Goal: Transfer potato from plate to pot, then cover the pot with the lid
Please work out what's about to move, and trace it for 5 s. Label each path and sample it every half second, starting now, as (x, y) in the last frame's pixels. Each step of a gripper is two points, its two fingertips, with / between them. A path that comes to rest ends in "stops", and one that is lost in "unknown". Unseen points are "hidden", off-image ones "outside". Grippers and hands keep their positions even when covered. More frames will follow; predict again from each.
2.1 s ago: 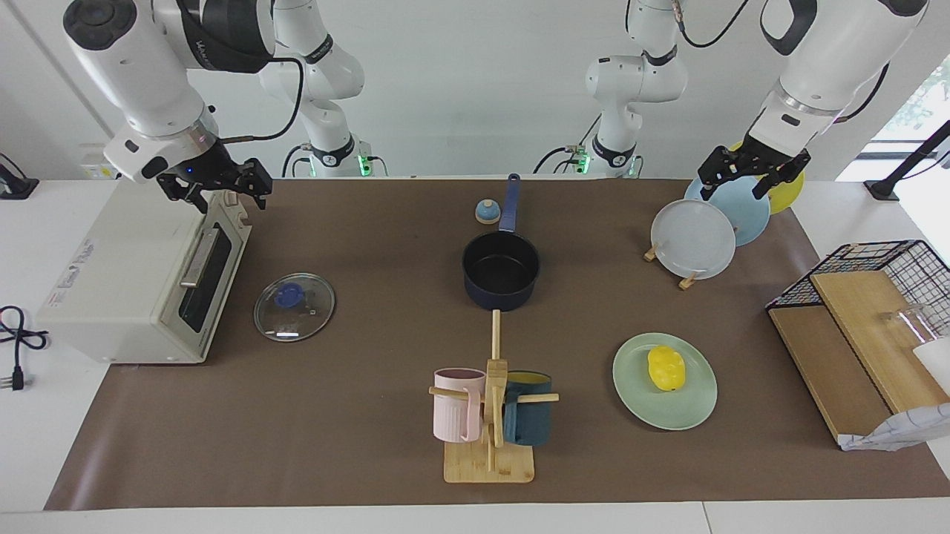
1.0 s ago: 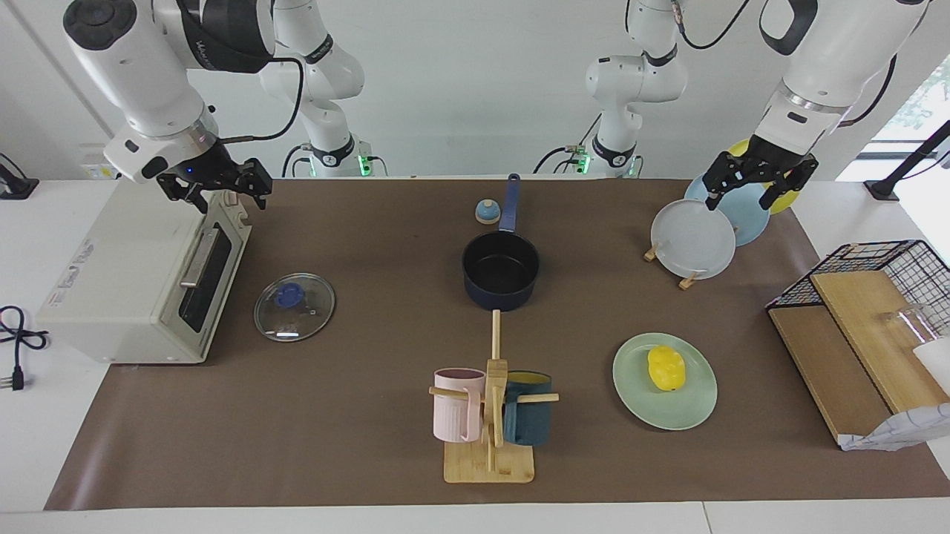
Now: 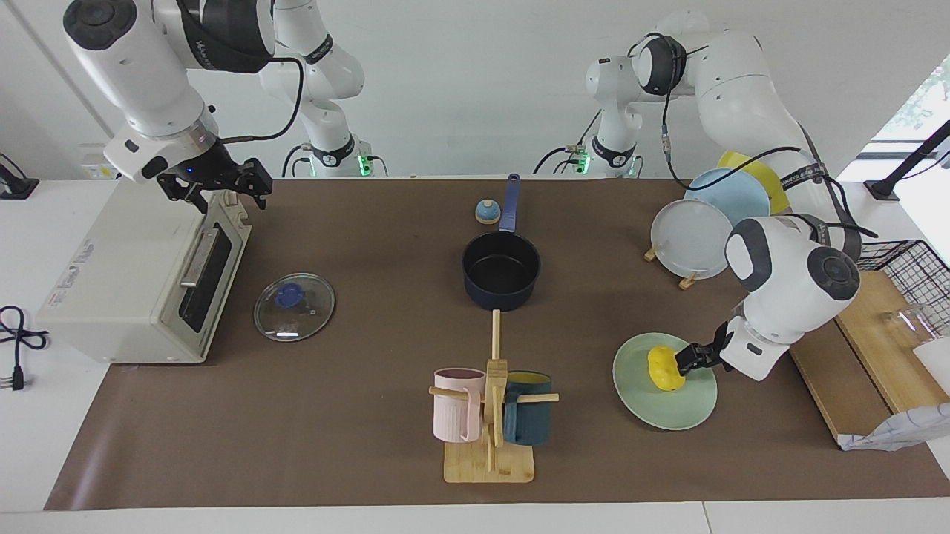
yellow potato: (667, 368) (667, 368) (667, 368) (667, 369) (673, 362) (661, 334) (617, 274) (519, 263) (513, 264) (505, 272) (502, 273)
robot's left gripper: (684, 370)/(726, 366) (671, 374)/(713, 371) (654, 374)/(696, 372) (652, 370)/(691, 369) (658, 371)/(686, 370) (650, 307)/(680, 305) (546, 266)/(575, 265) (504, 262)/(532, 262) (495, 266)/(522, 267) (491, 273)/(516, 274) (488, 274)/(514, 275)
robot's right gripper: (207, 209)/(261, 206) (207, 209)/(261, 206) (207, 209)/(261, 206) (207, 209)/(261, 206) (207, 209)/(261, 206) (208, 209)/(262, 206) (251, 261)/(301, 253) (274, 311)/(317, 300) (274, 309)/(315, 298) (271, 306)/(307, 297) (277, 303)/(305, 295)

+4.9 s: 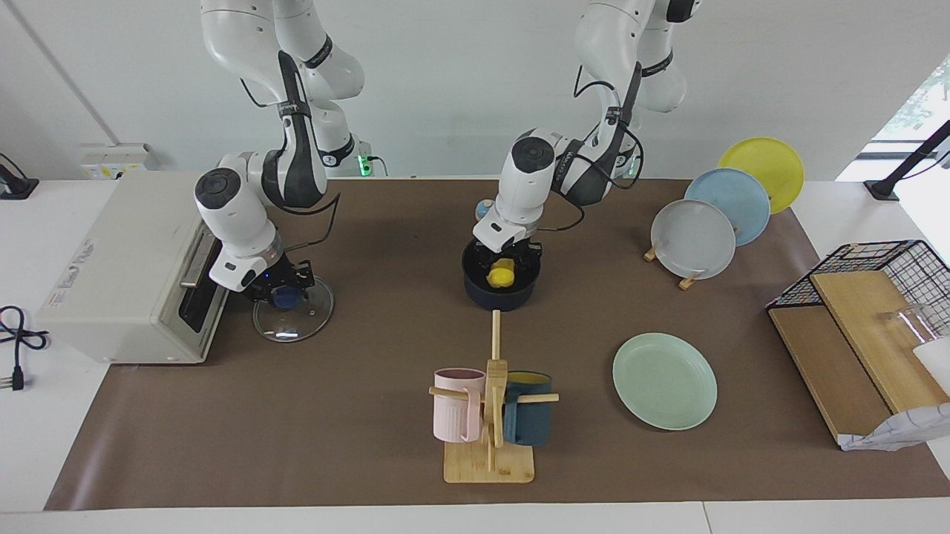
glass lid with blue knob: (292, 307) (321, 295) (350, 283) (385, 272) (465, 255) (516, 252) (509, 254) (504, 255) stops
robot's left gripper: (488, 274)/(513, 275) (490, 274)/(515, 276) (485, 272)/(521, 275) (516, 256)/(558, 257) (643, 223)/(690, 221) (723, 209)/(771, 210) (717, 196)/(766, 198) (708, 192)/(759, 192) (700, 201)/(750, 202) (705, 201)/(755, 202) (712, 201)/(763, 201)
robot's right gripper: (277, 304)/(305, 296) (282, 297)/(301, 291) (331, 283)/(351, 277) (361, 276)/(381, 270) (465, 243)/(485, 239) (507, 255)/(525, 254) (498, 259)/(516, 258) stops

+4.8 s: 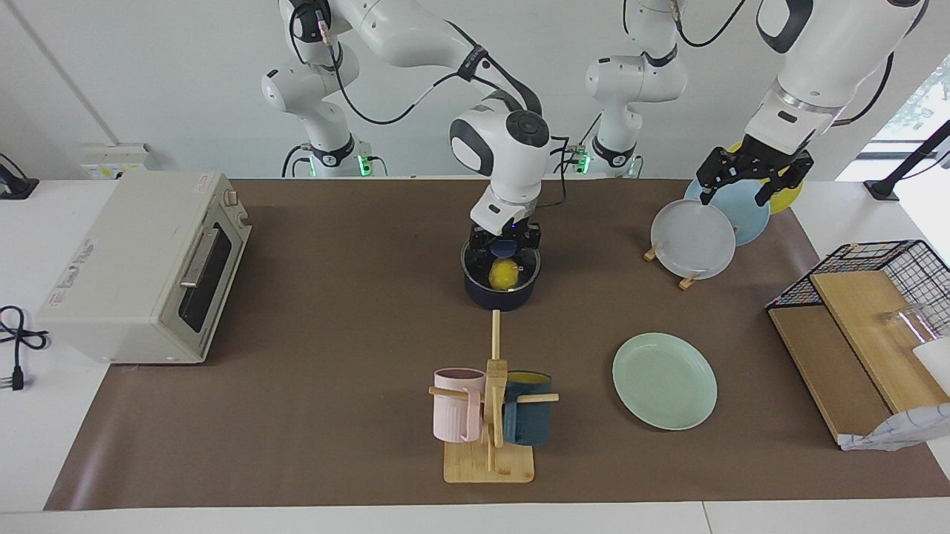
robot's left gripper: (711, 201)/(762, 201) (713, 198)/(764, 198) (707, 182)/(757, 182) stops
robot's right gripper: (491, 259)/(509, 259) (487, 259)/(513, 258) (481, 256)/(521, 255) (471, 256)/(514, 255) (411, 247)/(460, 246) (312, 226)/(366, 222) (250, 206)/(303, 203) (235, 211)/(288, 208) (230, 208)/(283, 205) (218, 209)/(271, 208) (222, 208)/(275, 207)

